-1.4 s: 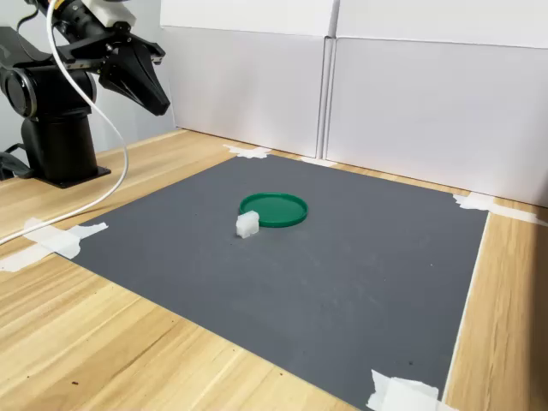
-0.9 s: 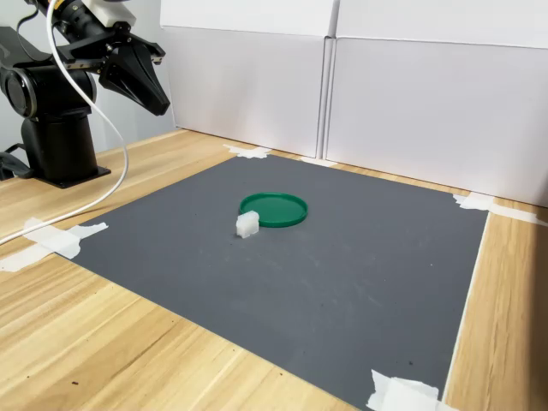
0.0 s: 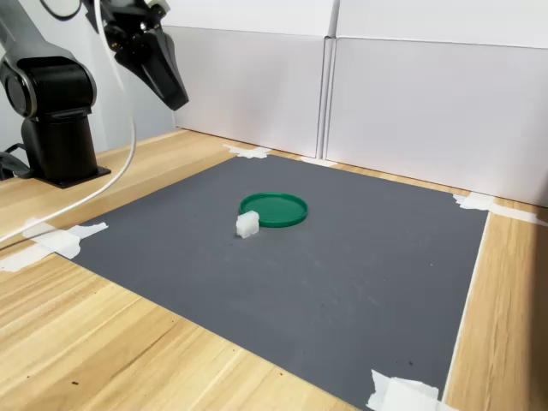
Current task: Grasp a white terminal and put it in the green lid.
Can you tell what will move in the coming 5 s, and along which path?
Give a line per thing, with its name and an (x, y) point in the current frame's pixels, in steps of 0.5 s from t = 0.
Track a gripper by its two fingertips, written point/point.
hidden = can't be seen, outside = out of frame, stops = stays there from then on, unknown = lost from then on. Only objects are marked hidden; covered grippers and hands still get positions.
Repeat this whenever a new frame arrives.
white terminal: (247, 224) (247, 224) (247, 224) (247, 224) (247, 224) (247, 224) (247, 224) (247, 224) (243, 196) (246, 172) (260, 165)
black robot gripper: (179, 104)/(182, 105) (203, 114)/(207, 116) (210, 131)/(215, 133) (217, 144)/(233, 149) (223, 157)/(251, 166) (233, 180)/(265, 193) (233, 209)/(266, 227) (235, 220)/(259, 234) (235, 197)/(250, 205) (240, 177)/(251, 181) (255, 171)/(265, 174)

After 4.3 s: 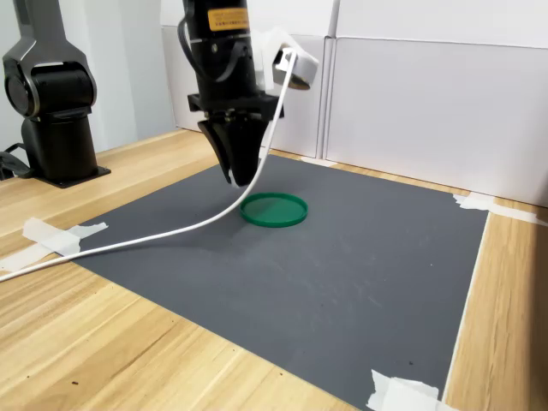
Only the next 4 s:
white terminal: (240, 175) (254, 168) (267, 168) (271, 193) (274, 199) stops
black robot gripper: (235, 180)/(245, 183) (249, 174)/(259, 177) (261, 174)/(271, 177) (265, 194)/(277, 201) (265, 194)/(290, 204) outside outside outside (137, 81)/(143, 83)

